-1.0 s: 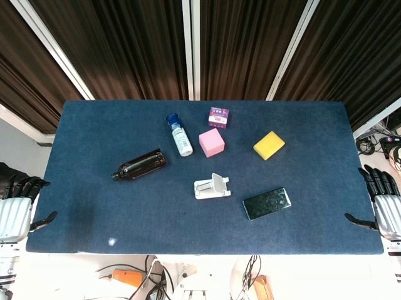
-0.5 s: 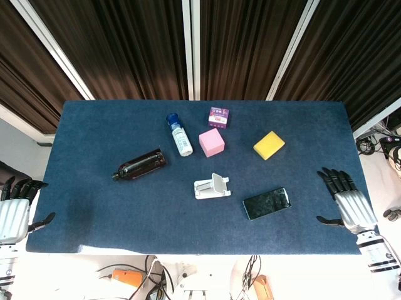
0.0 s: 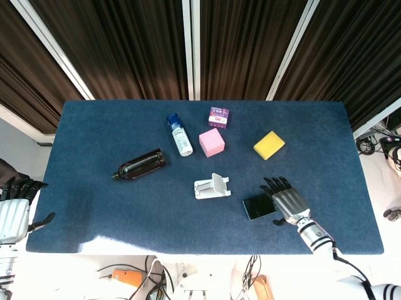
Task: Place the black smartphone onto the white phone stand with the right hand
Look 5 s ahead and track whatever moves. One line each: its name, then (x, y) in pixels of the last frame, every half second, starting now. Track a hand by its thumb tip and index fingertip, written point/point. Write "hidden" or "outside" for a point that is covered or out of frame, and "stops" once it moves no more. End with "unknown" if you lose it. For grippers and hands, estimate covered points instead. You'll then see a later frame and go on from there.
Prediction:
black smartphone: (267, 204) (267, 204) (266, 203) (268, 202) (264, 197) (254, 186) (231, 181) (222, 179) (217, 179) stops
right hand: (273, 221)/(261, 186) (259, 218)/(248, 191) (258, 218)/(247, 191) (260, 216)/(253, 191) (256, 211)/(250, 189) (247, 197)/(244, 171) (223, 193)/(222, 166) (216, 190)/(217, 163) (213, 191)/(211, 164) (213, 190)/(210, 163) (226, 189)/(226, 153)

